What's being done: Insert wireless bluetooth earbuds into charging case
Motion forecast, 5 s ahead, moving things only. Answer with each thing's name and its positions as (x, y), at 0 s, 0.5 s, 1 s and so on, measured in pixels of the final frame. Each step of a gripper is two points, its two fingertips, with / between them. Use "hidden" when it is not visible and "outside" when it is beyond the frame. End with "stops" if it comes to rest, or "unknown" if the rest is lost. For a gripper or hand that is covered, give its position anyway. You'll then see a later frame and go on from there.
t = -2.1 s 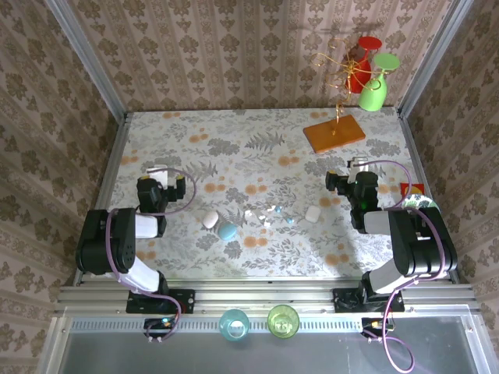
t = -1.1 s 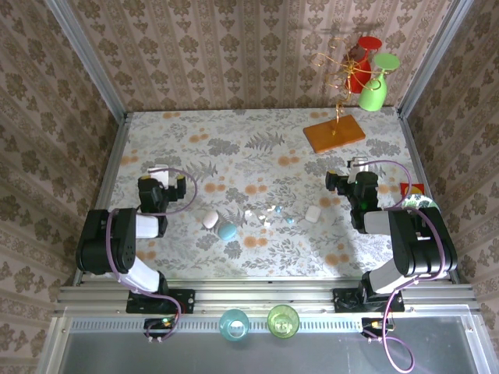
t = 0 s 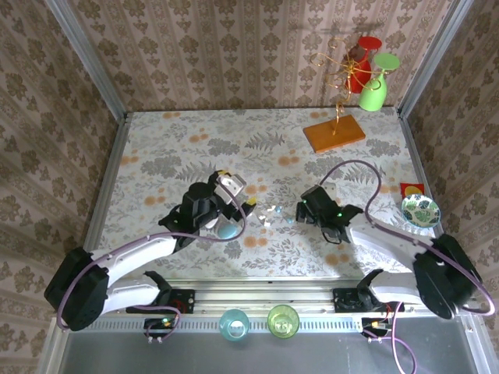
white charging case: hidden hidden hidden hidden (273, 202) (262, 202) (260, 202) (259, 193) (258, 186) (257, 189) (258, 191)
left gripper: (224, 172)/(254, 201) (227, 176)/(258, 206) (223, 177)/(251, 199) (218, 178)/(244, 192) (228, 189)/(248, 197) (252, 195)/(258, 202) (254, 197)/(257, 202) (254, 191)/(257, 197) (253, 185)/(256, 192) (253, 186)/(257, 194) (255, 187)/(259, 197)
right gripper: (300, 213)/(325, 207) (304, 217)/(318, 212) (295, 215)/(306, 207) (285, 213)/(295, 203) (270, 210)/(278, 199) (259, 210)/(267, 198) (257, 212)/(267, 196) (258, 207)/(267, 183) (261, 194)/(266, 178) (262, 193)/(269, 181) (263, 194)/(270, 183)

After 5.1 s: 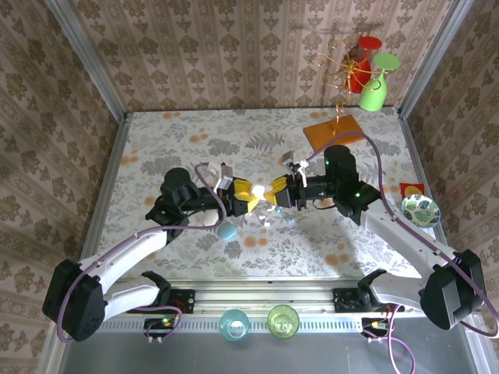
white charging case: (258, 191) (259, 194) (259, 197) (258, 197) (258, 196) (259, 196) (253, 189) (244, 185) (239, 182) stops
left gripper: (255, 188)/(260, 198) (258, 190)/(262, 201) (260, 192)/(264, 205) (259, 192)/(264, 204) (259, 194)/(263, 204) (258, 196)/(262, 205) (251, 190)/(256, 198) (243, 186)/(248, 193) (239, 183)/(244, 191) stops
right gripper: (264, 195)/(270, 184) (264, 199)/(270, 188) (264, 203)/(270, 190) (264, 201)/(270, 189) (265, 196)/(270, 181) (267, 190)/(271, 171) (281, 183)/(293, 166) (280, 192)/(290, 180) (264, 204)/(274, 195) (264, 208)/(275, 200) (266, 208)/(278, 202)

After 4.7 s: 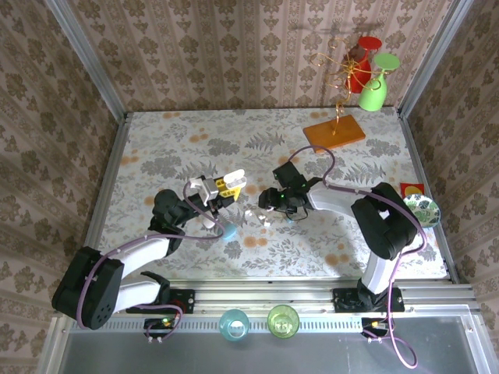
white charging case: (235, 180) (235, 180) (233, 178) (231, 176) (229, 175) stops

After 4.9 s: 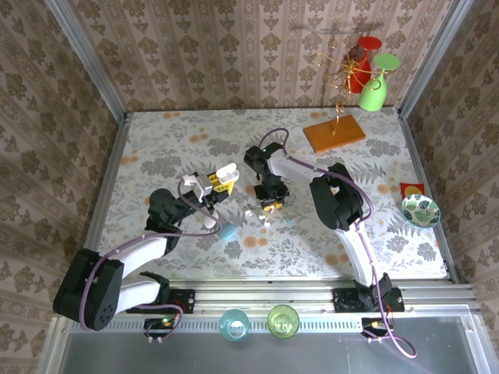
white earbud: (271, 208) (269, 199) hidden hidden hidden hidden hidden hidden (240, 173) (239, 172) (234, 167)
right gripper: (269, 209)/(276, 206) (267, 199)/(273, 197) (262, 189)/(267, 186) (251, 181)/(256, 178) (243, 180)/(247, 177) (240, 180)/(244, 177) (238, 179)/(242, 176) (235, 180)/(241, 175) (252, 173)/(262, 164) (262, 181)/(273, 172) (261, 203)/(272, 196)

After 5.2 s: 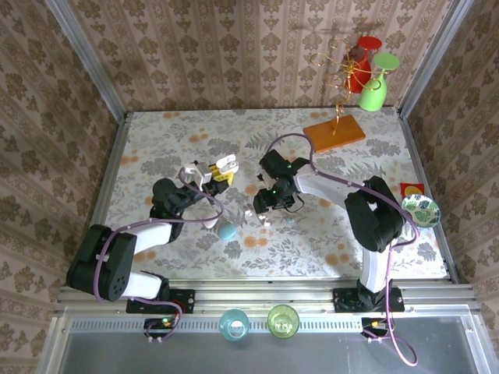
white earbud: (267, 224) (267, 224) (267, 225) (269, 231) hidden hidden (278, 238) (279, 235) stops
right gripper: (260, 212)/(271, 205) (257, 217)/(270, 213) (254, 224)/(268, 221) (256, 232)/(268, 229) (267, 238)/(279, 234) (272, 240)/(284, 236) (273, 238)/(283, 235) (274, 235)/(284, 232) (275, 232)/(286, 228) (272, 228)/(287, 224) (274, 233)/(292, 233)

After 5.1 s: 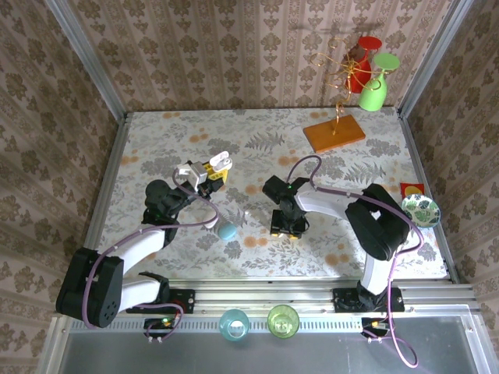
white earbud: (225, 161) (225, 162) (225, 163) (226, 164) (229, 168) stops
white earbud: (281, 232) (281, 232) (285, 233) (282, 221) (287, 207) (292, 204) hidden (297, 209) stops
right gripper: (275, 235)/(293, 237) (276, 228)/(292, 232) (281, 230)/(289, 231) (280, 218)/(286, 219) (280, 204)/(287, 205) (285, 200)/(297, 200) (289, 205)/(305, 205) (291, 207)/(307, 207) (291, 206)/(306, 207) (289, 208)/(304, 207) (292, 216)/(307, 214)

